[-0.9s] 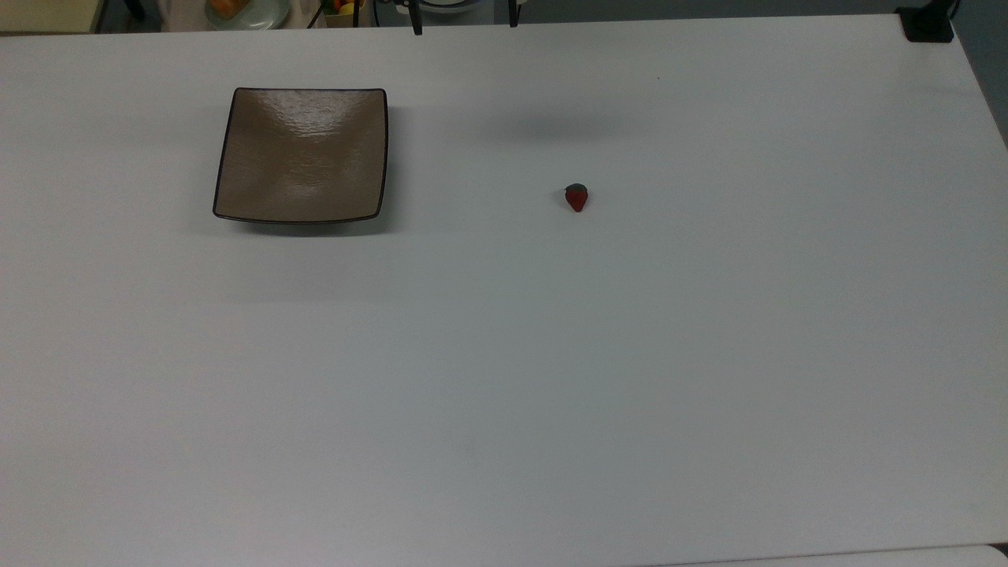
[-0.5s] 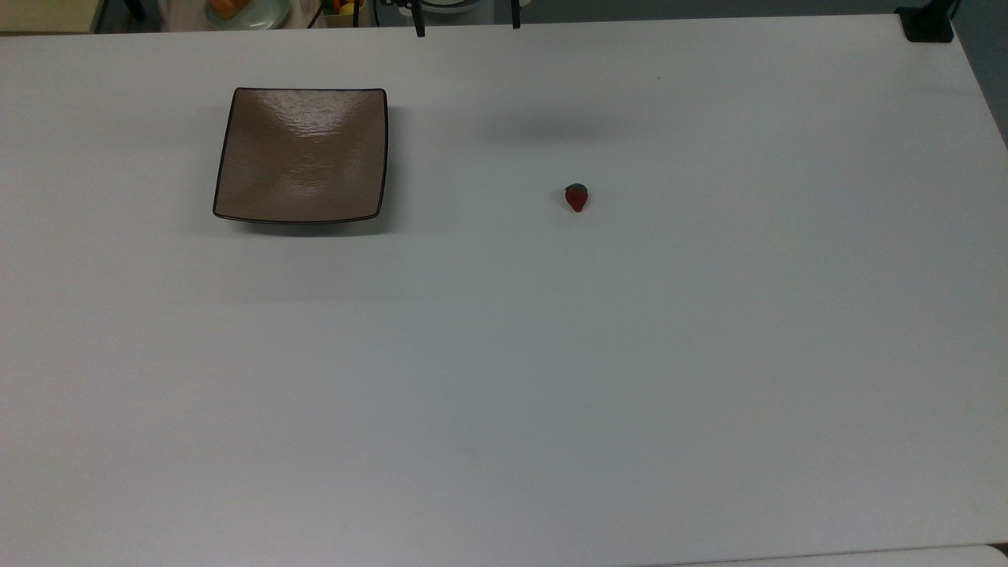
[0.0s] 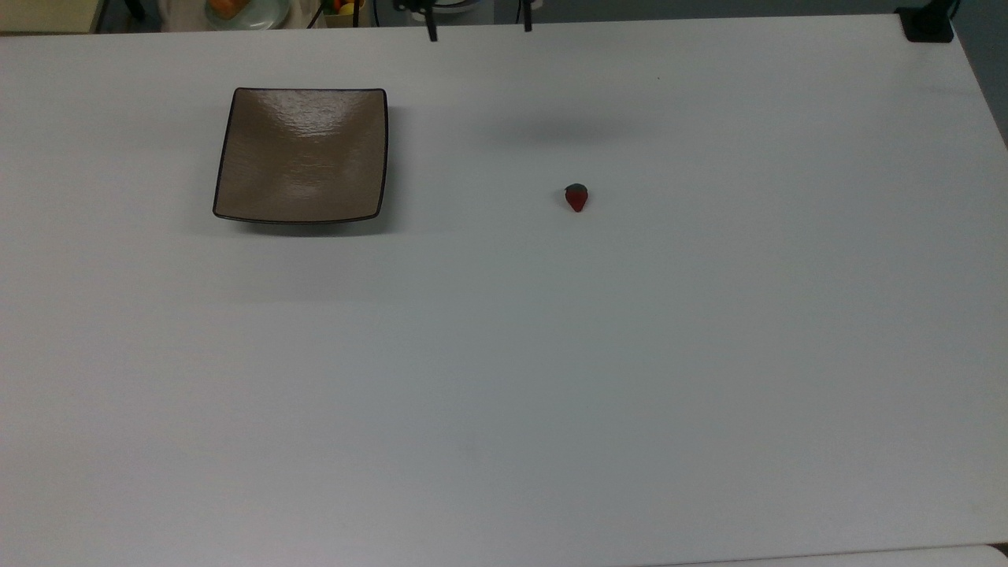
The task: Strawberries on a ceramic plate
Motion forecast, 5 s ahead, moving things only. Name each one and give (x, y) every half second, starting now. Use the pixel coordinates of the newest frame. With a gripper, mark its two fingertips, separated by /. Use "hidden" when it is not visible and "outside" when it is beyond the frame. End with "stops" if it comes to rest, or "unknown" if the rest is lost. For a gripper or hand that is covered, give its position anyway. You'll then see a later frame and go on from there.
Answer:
red strawberry: (576, 197) (576, 197) (576, 197) (576, 197) (576, 197) (576, 197) (576, 197) (576, 197) (572, 179) (528, 124) (465, 87)
gripper: (439, 33)/(524, 25) (516, 78)/(595, 63) (550, 131)/(624, 115) (558, 173)/(625, 149) (556, 207)/(615, 179) (549, 216)/(601, 188) (553, 217)/(594, 194) (565, 213)/(582, 203) (566, 201)/(583, 192) (516, 131)/(539, 123) (452, 85)/(479, 79)

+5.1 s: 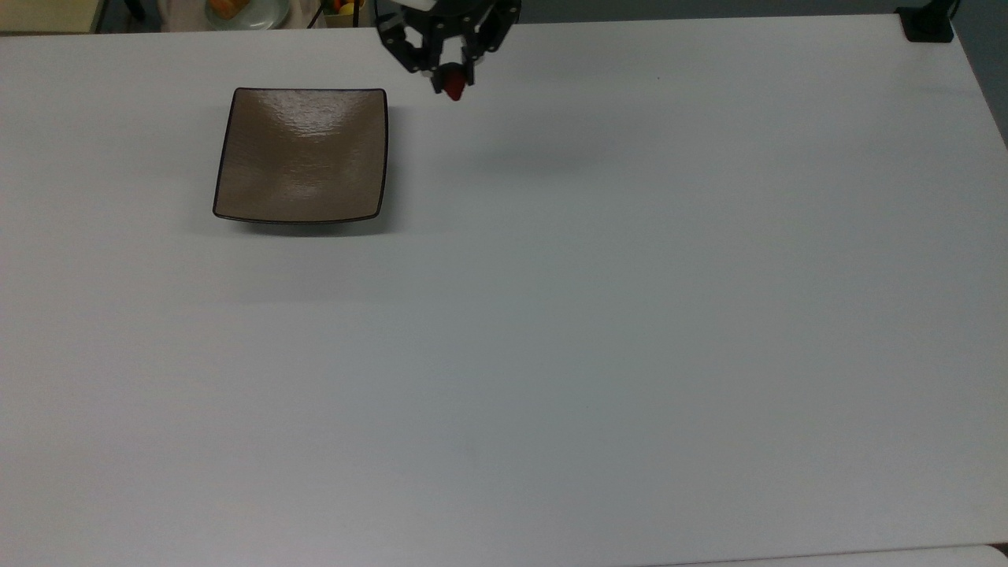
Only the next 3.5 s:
red strawberry: (452, 82) (342, 90) (343, 137) (332, 167) (316, 179) stops
gripper: (437, 85)/(464, 79) (326, 91)/(352, 84) (332, 148)/(356, 140) (317, 181)/(339, 175) (307, 189)/(329, 183) (279, 171)/(345, 154) (301, 78)/(385, 70) (363, 36)/(452, 26)

